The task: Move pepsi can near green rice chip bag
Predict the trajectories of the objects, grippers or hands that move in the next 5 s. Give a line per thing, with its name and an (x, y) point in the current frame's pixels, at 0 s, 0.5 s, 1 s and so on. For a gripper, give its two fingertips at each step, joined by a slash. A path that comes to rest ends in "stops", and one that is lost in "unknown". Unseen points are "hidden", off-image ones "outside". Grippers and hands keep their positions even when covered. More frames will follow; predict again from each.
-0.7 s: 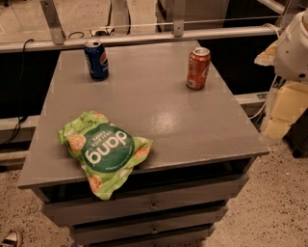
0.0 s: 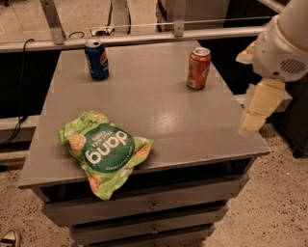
robot gripper: (244, 133)/(237, 59) (194, 116)/(192, 54) (153, 98)/(157, 43) (151, 98)/(157, 42) (140, 91)/(148, 39) (123, 80)/(135, 35) (107, 69)/(122, 31) (100, 69)/(115, 35) (89, 71)/(103, 39) (82, 71)/(94, 43) (86, 70)/(96, 47)

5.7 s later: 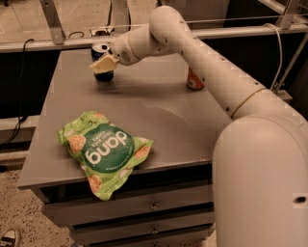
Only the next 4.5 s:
blue pepsi can: (103, 62) (112, 61) (117, 69) (117, 81) (112, 87) (111, 90) (112, 93) (114, 94) stops
robot gripper: (92, 68)/(99, 54) (100, 67)/(107, 51) (104, 76)/(111, 58) (104, 87)/(111, 69) (99, 95)/(107, 76) (98, 97)/(106, 78) (97, 101)/(106, 76) (108, 106)/(123, 69) (139, 100)/(155, 51) (167, 93)/(182, 36)

